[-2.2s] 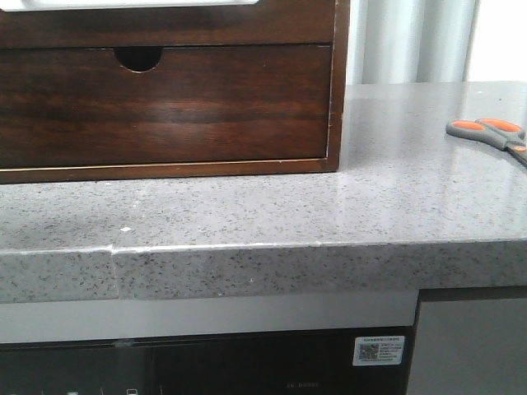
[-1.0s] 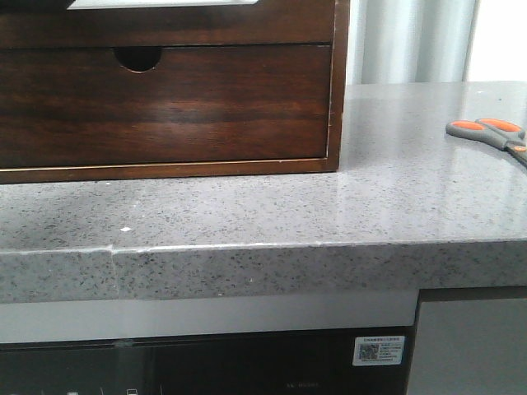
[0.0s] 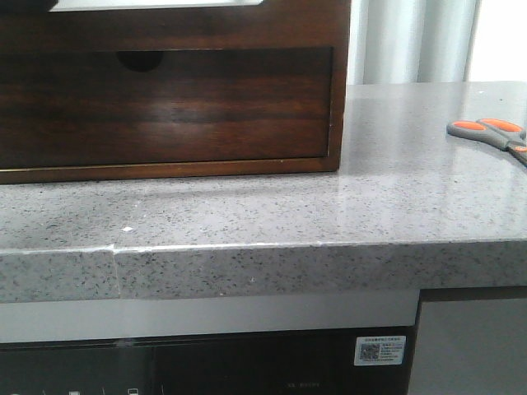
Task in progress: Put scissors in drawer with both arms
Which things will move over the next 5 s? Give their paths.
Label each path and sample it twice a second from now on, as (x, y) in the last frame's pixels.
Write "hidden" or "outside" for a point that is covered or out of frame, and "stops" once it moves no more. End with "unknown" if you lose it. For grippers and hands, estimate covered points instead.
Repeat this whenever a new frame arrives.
dark wooden drawer with white panel: (163, 23) (169, 24) (172, 30) stops

